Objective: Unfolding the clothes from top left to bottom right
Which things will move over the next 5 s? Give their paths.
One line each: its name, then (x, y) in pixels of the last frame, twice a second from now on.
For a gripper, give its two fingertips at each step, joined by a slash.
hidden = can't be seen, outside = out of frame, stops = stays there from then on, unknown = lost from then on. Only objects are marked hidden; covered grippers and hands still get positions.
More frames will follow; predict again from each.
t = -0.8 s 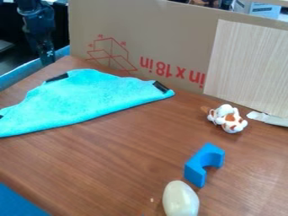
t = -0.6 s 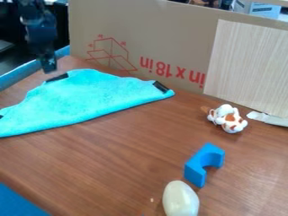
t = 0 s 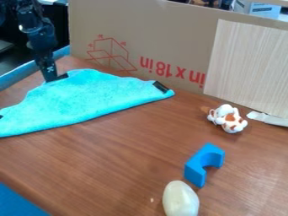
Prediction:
black robot gripper: (52, 82)/(47, 71) (57, 79)/(52, 70) (59, 79)/(55, 70) (61, 79)/(57, 71) (63, 79)/(59, 72) (64, 80)/(60, 72) (64, 83)/(61, 75) (62, 80)/(61, 77) (64, 78)/(62, 76) (65, 97)/(64, 94) (66, 116)/(67, 112)

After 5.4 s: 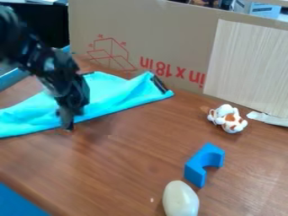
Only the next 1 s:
turquoise cloth: (76, 103) (80, 112) (83, 121)
black robot gripper: (68, 131)/(68, 126) (71, 151)/(79, 140) (75, 172)/(89, 154)

